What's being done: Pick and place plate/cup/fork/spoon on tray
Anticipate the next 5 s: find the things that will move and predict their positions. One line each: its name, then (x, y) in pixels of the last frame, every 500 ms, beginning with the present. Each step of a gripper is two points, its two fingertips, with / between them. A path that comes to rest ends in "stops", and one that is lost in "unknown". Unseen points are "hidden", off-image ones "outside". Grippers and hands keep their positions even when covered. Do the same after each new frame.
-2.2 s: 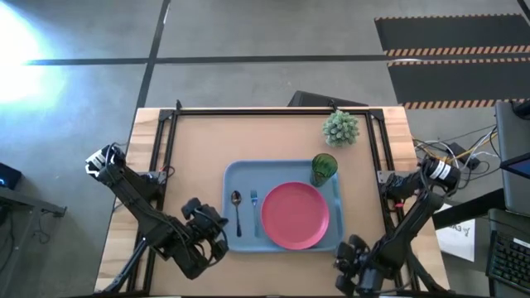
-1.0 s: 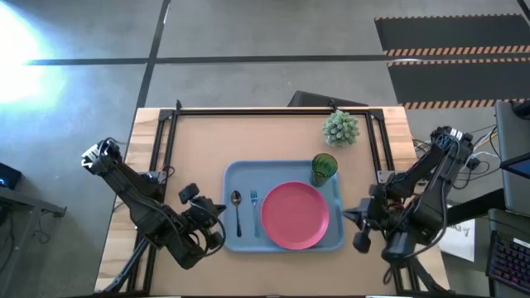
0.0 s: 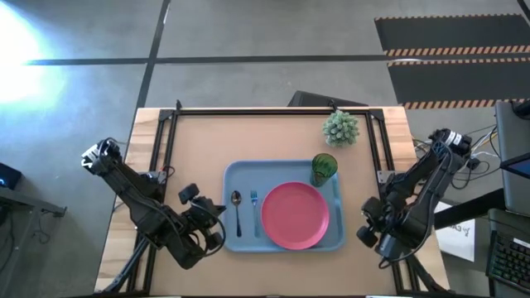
blue tray: (283, 205) (283, 205) (283, 205) (283, 205) (278, 204) (273, 203) stops
pink plate: (295, 215) (295, 215) (295, 215) (295, 215) (289, 214) (284, 213) stops
green cup: (323, 169) (323, 169) (323, 169) (323, 169) (318, 168) (314, 167) stops
blue fork: (254, 212) (254, 212) (254, 212) (254, 212) (250, 210) (245, 208) stops
metal spoon: (237, 211) (237, 211) (237, 211) (237, 211) (232, 209) (227, 207) stops
robot's right gripper: (370, 219)/(370, 219) (361, 227)/(361, 227) (355, 225)/(355, 225) (347, 223)/(347, 223) (338, 223)/(338, 223) (333, 219)/(333, 219) (333, 220)/(333, 220) (339, 239)/(339, 239) (327, 252)/(327, 252) (326, 249)/(326, 249) (327, 247)/(327, 247)

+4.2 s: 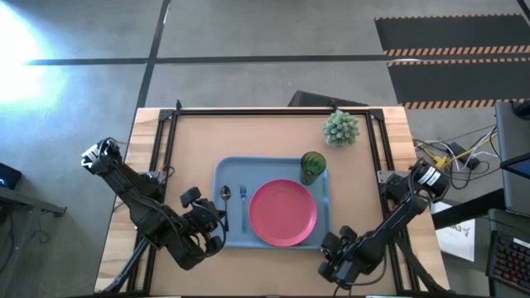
robot's left gripper: (226, 213)/(226, 213) (227, 213)/(227, 213) (227, 214)/(227, 214) (215, 193)/(215, 193) (182, 183)/(182, 183) (172, 184)/(172, 184) (131, 226)/(131, 226) (112, 235)/(112, 235) (136, 239)/(136, 239) (164, 237)/(164, 237) (167, 239)/(167, 239)
robot's right gripper: (325, 254)/(325, 254) (327, 247)/(327, 247) (320, 256)/(320, 256) (315, 230)/(315, 230) (369, 191)/(369, 191) (397, 151)/(397, 151) (396, 172)/(396, 172) (411, 195)/(411, 195) (397, 204)/(397, 204) (379, 213)/(379, 213) (375, 218)/(375, 218)

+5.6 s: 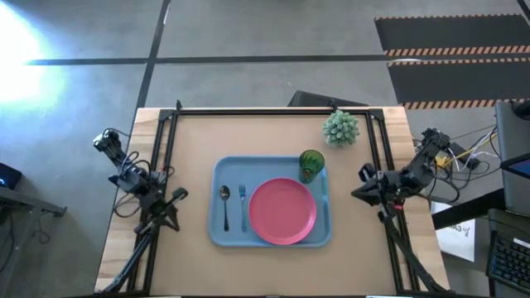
robot's left gripper: (177, 232)/(177, 232) (193, 212)/(193, 212) (202, 201)/(202, 202) (206, 199)/(206, 199) (210, 191)/(210, 191) (212, 188)/(212, 188) (210, 182)/(210, 182) stops
robot's right gripper: (350, 196)/(350, 196) (343, 180)/(343, 180) (335, 174)/(335, 174) stops

